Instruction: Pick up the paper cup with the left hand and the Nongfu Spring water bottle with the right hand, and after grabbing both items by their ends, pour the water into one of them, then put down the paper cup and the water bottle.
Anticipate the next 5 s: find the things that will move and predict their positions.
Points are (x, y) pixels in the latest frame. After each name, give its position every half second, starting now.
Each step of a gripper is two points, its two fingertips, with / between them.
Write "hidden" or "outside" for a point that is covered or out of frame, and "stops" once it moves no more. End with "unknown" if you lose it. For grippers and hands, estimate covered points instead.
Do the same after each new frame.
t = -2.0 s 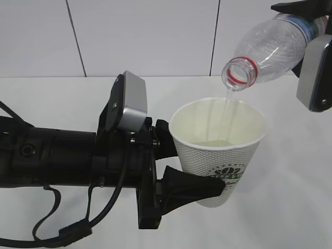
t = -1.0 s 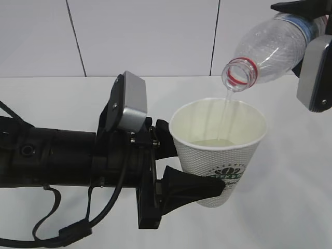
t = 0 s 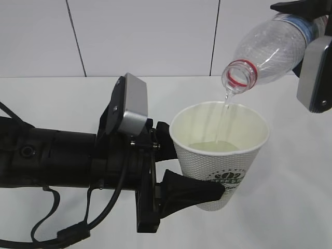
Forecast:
clear water bottle with red label: (279, 48) (279, 48) (279, 48) (279, 49) (279, 49) (279, 49) (279, 50) (279, 50) (279, 50) (279, 46) (280, 39)

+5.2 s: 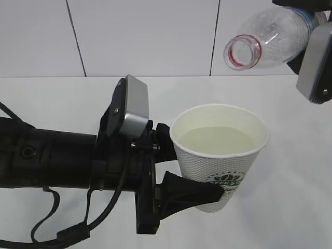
clear water bottle with red label: (281, 36) (283, 27) (285, 20) (288, 14) (291, 10) (294, 8) (299, 8) (308, 20) (313, 48) (323, 73) (329, 89)
robot's right gripper: (269, 41)/(278, 5) (268, 41)/(279, 5) (267, 40)/(280, 7) (266, 39)/(280, 7) (264, 36)/(282, 9) (264, 40)/(282, 12) (270, 36)/(289, 13) (278, 48)/(300, 32) (284, 76)/(307, 65) (293, 94)/(316, 88) (308, 119)/outside

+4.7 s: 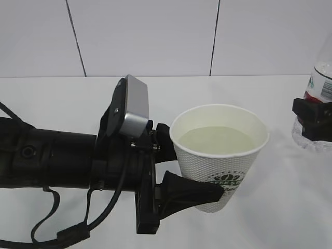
white paper cup: (218, 154) (218, 154) (218, 154) (216, 150) (204, 124) (191, 102) (177, 86) (152, 74) (116, 62) (91, 57) (67, 52)
clear water bottle with red label: (327, 85) (330, 93) (331, 101) stops
robot's left gripper: (208, 156)/(219, 189) (208, 156)/(219, 189) (208, 156)/(219, 189) (208, 154)/(219, 186) (194, 130)/(209, 155) (182, 109)/(201, 129) (170, 95)/(191, 111) (145, 83)/(166, 95) (112, 71)/(132, 80) (85, 64)/(106, 71) (65, 61)/(86, 66)
robot's right gripper: (298, 105)/(321, 101) (322, 125)/outside (321, 122)/outside (321, 121)/outside stops

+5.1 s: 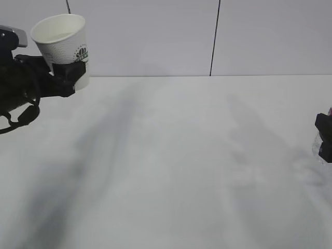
white paper cup: (63, 51) (50, 53) (36, 55) (31, 64) (39, 73) (46, 80) (53, 86) (57, 91) (59, 94) stops
robot's left gripper: (60, 60)/(82, 65) (37, 57)/(60, 59) (25, 59)/(48, 60) (27, 74)/(49, 73) (35, 93)/(56, 92) (43, 86)/(62, 86) (50, 95)/(69, 94) (54, 100)/(72, 100) (55, 101)/(74, 101) (52, 103)/(76, 103) (43, 112)/(68, 111)
robot's right gripper: (321, 120)/outside (321, 120)/outside (321, 120)/outside (321, 120)/outside (310, 134)/outside (304, 126)/(328, 121) (304, 126)/(327, 121) (303, 126)/(327, 121) (303, 126)/(327, 121) (303, 126)/(327, 121) (304, 121)/(328, 116)

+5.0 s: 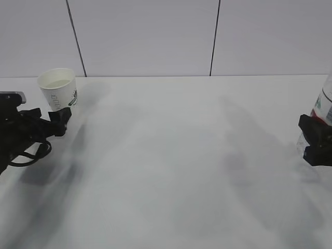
clear water bottle with red label: (331, 101) (331, 100) (331, 99) (331, 103) (326, 108) (314, 96) (301, 82) (288, 73) (275, 71) (267, 79) (262, 80)
robot's left gripper: (41, 112)/(67, 111) (26, 114)/(54, 113) (6, 126)/(36, 126) outside/(24, 142) outside/(24, 144) outside/(25, 144) outside/(25, 144) outside/(26, 145) outside/(26, 145) outside/(27, 145) (2, 144)/(29, 146)
robot's right gripper: (304, 121)/(328, 116) (305, 119)/(329, 114) (302, 112)/(326, 107) (304, 124)/(328, 119) (300, 131)/(323, 127) (286, 118)/(308, 115) (273, 100)/(294, 96) (262, 89)/(281, 86) (252, 84)/(269, 81) (246, 94)/(262, 91) (241, 95)/(265, 91)

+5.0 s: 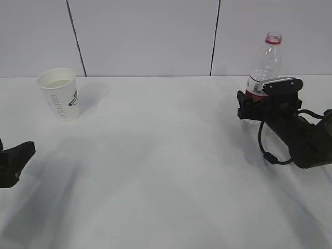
robot's left gripper: (2, 144)/(29, 146) (3, 144)/(29, 146) (3, 144)/(29, 146) outside/(25, 145) outside/(21, 144) outside outside outside outside outside outside
robot's right gripper: (241, 95)/(266, 91) (243, 91)/(268, 86) (248, 95)/(275, 90) (260, 96)/(288, 91) (277, 96)/(308, 91) (292, 75)/(327, 70) (306, 66)/outside (318, 75)/outside outside outside outside

